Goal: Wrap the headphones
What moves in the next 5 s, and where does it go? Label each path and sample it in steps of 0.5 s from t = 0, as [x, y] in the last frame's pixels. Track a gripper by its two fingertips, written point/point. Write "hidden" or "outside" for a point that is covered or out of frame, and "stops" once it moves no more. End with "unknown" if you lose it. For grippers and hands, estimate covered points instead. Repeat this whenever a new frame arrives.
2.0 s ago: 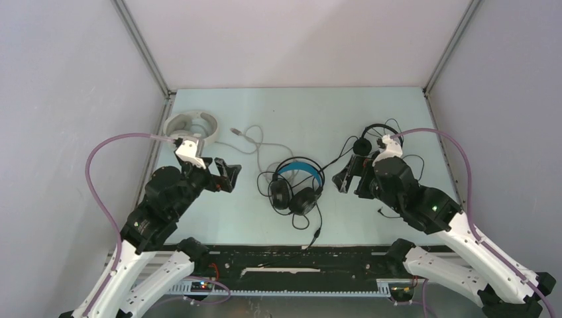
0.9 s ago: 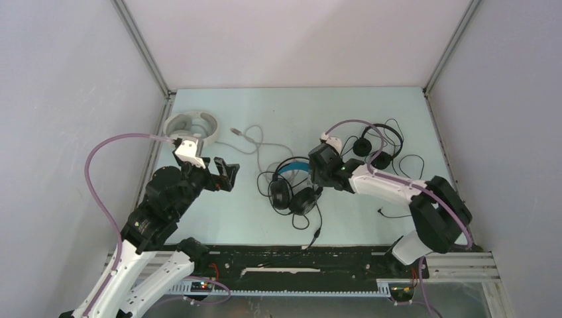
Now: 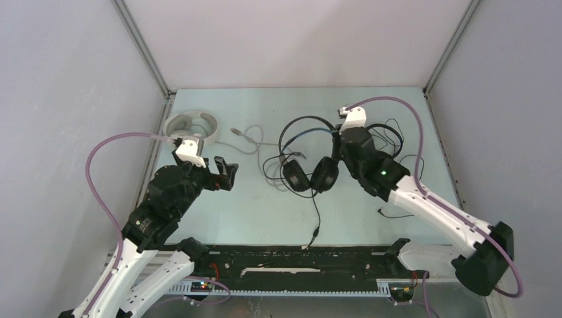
black and blue headphones with cable: [309, 159] [308, 143] [307, 151] [307, 163] [307, 169] [309, 171] [295, 152] [274, 122] [267, 110] [251, 107] [223, 106]
robot's left gripper: [211, 159]/[238, 164] [226, 162]/[250, 171] [239, 131]/[262, 143] [275, 117]/[300, 139] [281, 121]/[303, 144] [293, 130]/[298, 136] [275, 130]/[275, 130] [226, 102]/[226, 102] [225, 101]/[225, 101] [201, 99]/[201, 99] [176, 111]/[176, 111]
robot's right gripper: [335, 139]/[335, 139] [337, 119]/[337, 119] [330, 123]/[330, 123] [327, 139]/[327, 139] [326, 143]/[326, 143] [324, 145]/[324, 145] [316, 148]/[334, 139] [308, 166]/[322, 149] [268, 176]/[283, 158] [288, 160]/[288, 160] [396, 128]/[396, 128]

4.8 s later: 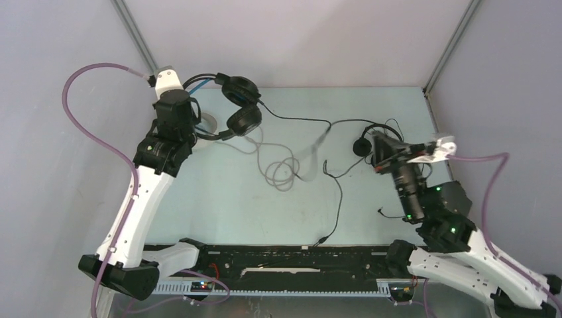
black and blue headphones with cable: [225, 106] [218, 106] [197, 102] [199, 103] [221, 110] [240, 117] [245, 114] [244, 112] [224, 103] [218, 101] [217, 103]
robot's left gripper: [181, 109]/[181, 109] [173, 111]/[173, 111] [152, 108]/[152, 108] [151, 109]/[151, 109] [179, 106]/[179, 106] [203, 107]/[203, 107] [210, 103]/[210, 103] [210, 102]/[210, 102] [197, 101]/[197, 101] [153, 96]/[153, 96] [164, 94]/[164, 94]
robot's right gripper: [372, 130]/[372, 130] [394, 122]/[394, 122] [404, 52]/[404, 52] [390, 119]/[397, 121] [349, 123]/[372, 115] [295, 170]/[305, 145] [292, 183]/[302, 160] [293, 192]/[302, 172] [308, 163]/[308, 163] [398, 165]/[398, 165] [382, 167]/[385, 169]

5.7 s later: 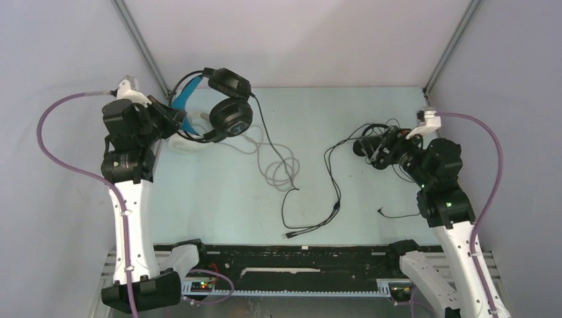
black and blue headphones with cable: [215, 105] [228, 109] [236, 112] [242, 117] [272, 159] [276, 191] [276, 204] [267, 191] [269, 192] stops
robot's left gripper: [185, 112]/[185, 112] [206, 114]/[206, 114] [214, 106]/[214, 106] [225, 103]/[225, 103] [265, 132]/[265, 132] [272, 163]/[272, 163] [259, 170]/[259, 170] [243, 154]/[243, 154] [247, 154]/[247, 154] [253, 156]/[253, 156] [254, 157]/[254, 157]
robot's right gripper: [360, 137]/[378, 136] [293, 173]/[302, 150] [283, 177]/[287, 165] [291, 165]/[291, 165] [287, 157]/[287, 157] [290, 152]/[290, 152] [302, 155]/[302, 155] [301, 168]/[301, 168] [305, 164]/[305, 164] [302, 162]/[302, 162] [301, 161]/[301, 161]

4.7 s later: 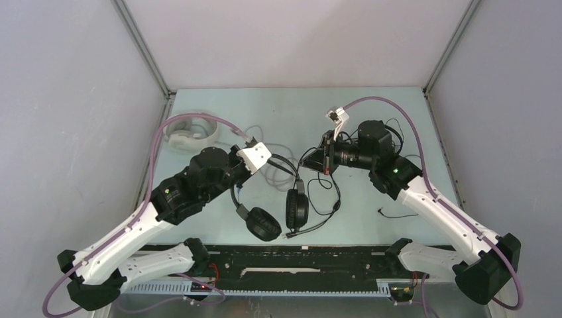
black and blue headphones with cable: [271, 197] [274, 190] [276, 183] [277, 170] [277, 156] [275, 144] [272, 133] [270, 124] [272, 125] [276, 127] [279, 130]
robot's left gripper: [256, 159]/[256, 159] [255, 157]/[255, 157] [250, 149]/[250, 149] [241, 141]/[241, 141] [237, 138]/[237, 138] [235, 133]/[235, 133] [230, 129]/[230, 129] [232, 125]/[232, 125] [236, 126]/[236, 126] [241, 128]/[241, 128] [248, 130]/[248, 130]
robot's right gripper: [300, 161]/[300, 161] [301, 164]/[301, 164] [287, 165]/[287, 165] [272, 164]/[272, 164] [268, 157]/[268, 157] [261, 164]/[261, 164] [255, 169]/[256, 168] [258, 178]/[260, 176] [264, 190]/[266, 186] [268, 193]/[270, 189] [272, 195]/[272, 193]

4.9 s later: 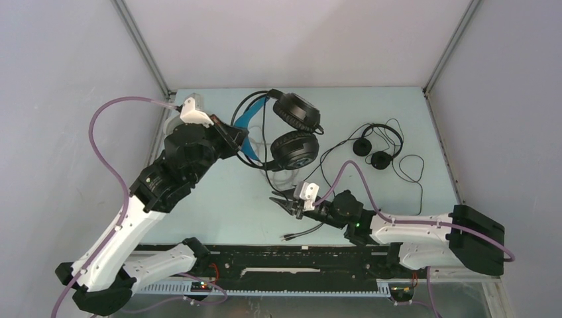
black and blue headphones with cable: [278, 130] [281, 129] [283, 137] [286, 146] [285, 160] [279, 181] [274, 195] [273, 193] [272, 189] [271, 187] [268, 186]
robot's left gripper: [247, 130]/[247, 130] [252, 128]/[252, 128] [255, 131]/[255, 131] [259, 143]/[259, 143] [262, 148]/[262, 148] [264, 154]/[264, 154] [263, 153]/[263, 153] [267, 150]/[267, 150] [263, 145]/[263, 145] [259, 144]/[259, 144] [256, 143]/[256, 143]
robot's right gripper: [270, 196]/[271, 192] [271, 192]/[271, 192] [279, 182]/[279, 182] [286, 178]/[288, 176] [291, 170]/[291, 170] [301, 165]/[301, 165] [307, 184]/[307, 184] [307, 188]/[307, 188] [304, 188]/[304, 188] [303, 186]/[303, 186] [296, 186]/[296, 186]

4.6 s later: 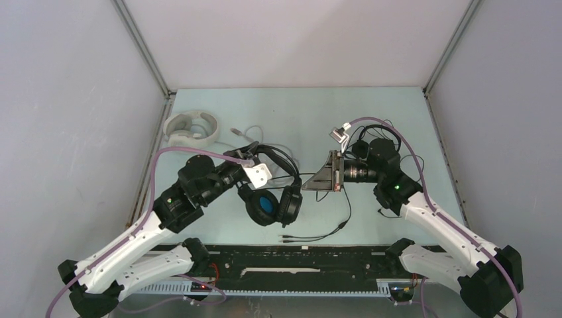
black and blue headphones with cable: [270, 187] [267, 186] [264, 180] [262, 168] [256, 152] [256, 138] [257, 126] [259, 122] [262, 122] stops
robot's left gripper: [259, 144]/[259, 144] [255, 144]/[255, 144] [245, 140]/[245, 140] [228, 139]/[228, 139] [214, 134]/[214, 134] [211, 131]/[211, 131] [214, 128]/[214, 128] [221, 126]/[221, 126] [224, 125]/[224, 125] [226, 124]/[226, 124] [229, 124]/[229, 124]
robot's right gripper: [302, 186]/[302, 186] [292, 185]/[292, 185] [280, 175]/[280, 175] [266, 169]/[266, 169] [256, 174]/[256, 173] [251, 177]/[251, 176] [252, 189]/[253, 187] [257, 194]/[259, 191] [252, 202]/[256, 193] [256, 198]/[264, 184] [245, 174]/[255, 165]

